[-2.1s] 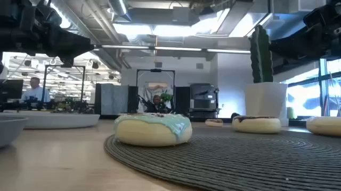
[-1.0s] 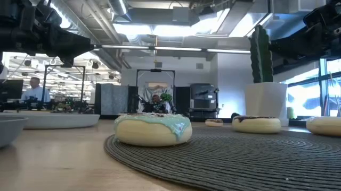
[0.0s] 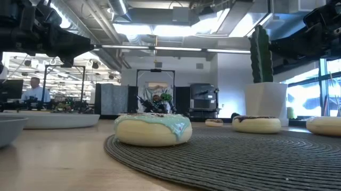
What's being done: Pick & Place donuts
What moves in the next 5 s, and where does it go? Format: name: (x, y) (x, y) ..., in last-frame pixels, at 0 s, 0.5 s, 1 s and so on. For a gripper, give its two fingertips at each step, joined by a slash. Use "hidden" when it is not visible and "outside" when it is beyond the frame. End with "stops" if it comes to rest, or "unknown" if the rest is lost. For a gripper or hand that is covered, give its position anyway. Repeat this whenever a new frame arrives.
robot's right gripper: (274, 43)/(268, 48) (274, 43)/(268, 48) (274, 43)/(268, 48) (274, 43)/(268, 48) (274, 42)/(268, 49) (269, 45)/(265, 50) stops

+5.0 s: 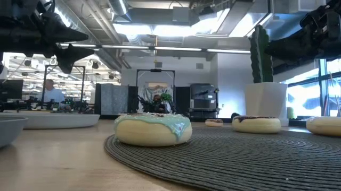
small glazed donut: hidden hidden hidden hidden hidden hidden hidden hidden (95, 94) (67, 106) (53, 116)
robot's left gripper: (94, 52)/(88, 38) (100, 54)/(99, 42) (142, 63)/(145, 57) (172, 105)/(178, 103) (174, 115)/(179, 115) (172, 122)/(177, 122) (175, 119)/(177, 119) (149, 91)/(149, 91) (94, 92)/(94, 92) (64, 104)/(65, 104) (54, 113)/(55, 113)

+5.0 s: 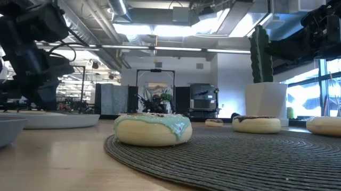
mint-frosted donut: (153, 130) (153, 130) (153, 130) (153, 130) (153, 130) (151, 128) (151, 112) (107, 78) (13, 61) (1, 109) (1, 112)
robot's left gripper: (54, 113)/(55, 113) (52, 113)/(57, 112) (91, 78)/(96, 74) (143, 61)/(140, 54) (166, 100)/(164, 96) (158, 122)/(155, 120) (154, 123)/(153, 123) (124, 54)/(124, 53) outside outside outside

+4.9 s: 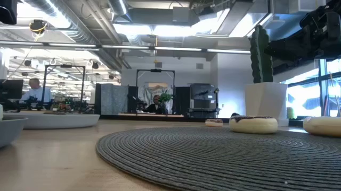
small chocolate sprinkled donut: (214, 123) (214, 123) (214, 123) (214, 123) (214, 123) (214, 123) (214, 122) (213, 121) (188, 87) (151, 87) (141, 104)
robot's left gripper: outside outside (45, 43)/(46, 35) (94, 60)/(96, 58) (149, 60)/(150, 57) (154, 83)/(155, 82) (154, 85)/(154, 83) (150, 87)/(150, 85) (122, 68)/(122, 66) (119, 52)/(119, 49) (118, 52)/(118, 49)
robot's right gripper: (267, 46)/(264, 51) (267, 46)/(264, 51) (267, 45)/(264, 50) (266, 29)/(262, 34) (238, 72)/(240, 73) (216, 100)/(219, 101) (214, 122)/(217, 122) (215, 122)/(215, 122) (187, 88)/(187, 88) (149, 78)/(149, 79) (134, 117)/(134, 117)

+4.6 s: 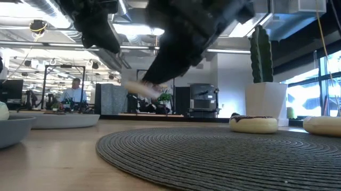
small chocolate sprinkled donut: (143, 89) (140, 108) (137, 128) (137, 128) (137, 128) (137, 127) (137, 126) (135, 125) (134, 125) (133, 127) (127, 89)
robot's left gripper: (118, 52)/(119, 49) (118, 52)/(118, 49) (118, 52)/(118, 49) (127, 60)/(126, 56) (143, 81)/(141, 78) (143, 116)/(140, 116) (143, 122)/(141, 122) (142, 122)/(138, 123) (139, 125)/(137, 125) (139, 125)/(137, 126) (130, 88)/(130, 88)
robot's right gripper: (143, 89)/(143, 89) (134, 118)/(135, 118) (137, 119)/(139, 119) (182, 112)/(180, 112) (221, 74)/(222, 76) (226, 77)/(227, 79) stops

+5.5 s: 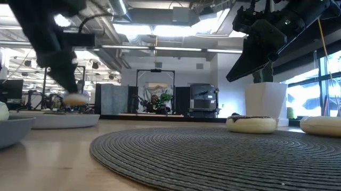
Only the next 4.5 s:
small chocolate sprinkled donut: (76, 99) (70, 109) (69, 113) (69, 115) (68, 117) stops
large chocolate-frosted donut: (251, 125) (251, 125) (251, 125) (251, 125) (251, 125) (251, 125) (251, 125) (251, 125) (251, 123) (227, 90)
robot's left gripper: (78, 97)/(78, 97) (72, 107)/(72, 107) (74, 108)/(74, 108) (73, 110)/(73, 111) (71, 112)/(71, 112) (74, 108)/(74, 110) (116, 80)/(117, 78) (132, 65)/(133, 63) stops
robot's right gripper: (228, 78)/(228, 80) (227, 78)/(228, 80) (227, 78)/(228, 80) (227, 78)/(228, 80) (227, 78)/(228, 80) (227, 78)/(228, 80) (241, 82)/(239, 86) (252, 108)/(254, 110) (255, 120)/(257, 121) (239, 97)/(239, 97)

